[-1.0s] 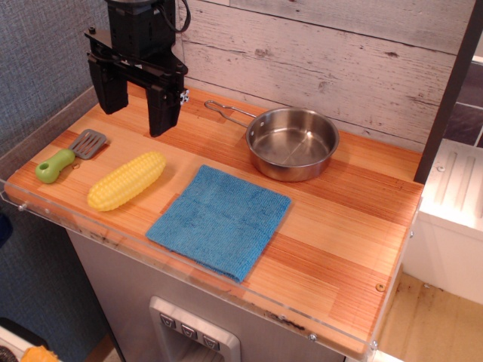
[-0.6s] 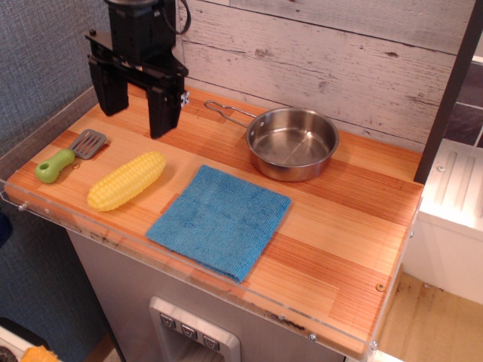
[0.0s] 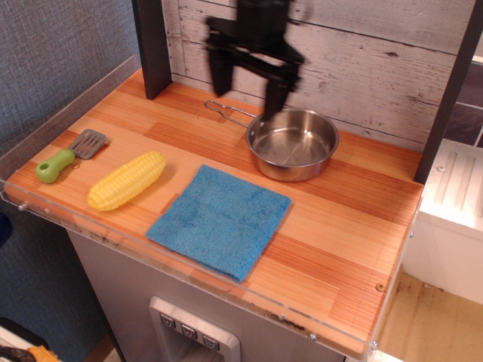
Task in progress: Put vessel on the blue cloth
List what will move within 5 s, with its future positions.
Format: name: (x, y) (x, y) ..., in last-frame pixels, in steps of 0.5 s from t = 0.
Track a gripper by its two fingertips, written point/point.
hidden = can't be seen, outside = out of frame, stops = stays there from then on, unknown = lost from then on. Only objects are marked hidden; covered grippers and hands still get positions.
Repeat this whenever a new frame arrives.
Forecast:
steel pan with wire handle: (290, 143) (290, 143) (281, 144) (263, 147) (254, 145) (214, 143) (201, 179) (216, 193) (226, 203) stops
yellow toy corn cob: (127, 181) (127, 181) (127, 181) (127, 181) (127, 181) (127, 181) (127, 181) (126, 177) (126, 160) stops
black robot gripper: (222, 94)/(269, 118) (283, 135)/(333, 158) (289, 163)/(327, 178) (293, 169)/(306, 178) (284, 163)/(294, 170) (237, 167)/(246, 174) (223, 207)/(231, 216) (234, 226)/(242, 236) (237, 238)/(244, 248) (214, 191)/(244, 225) (194, 148)/(236, 180)

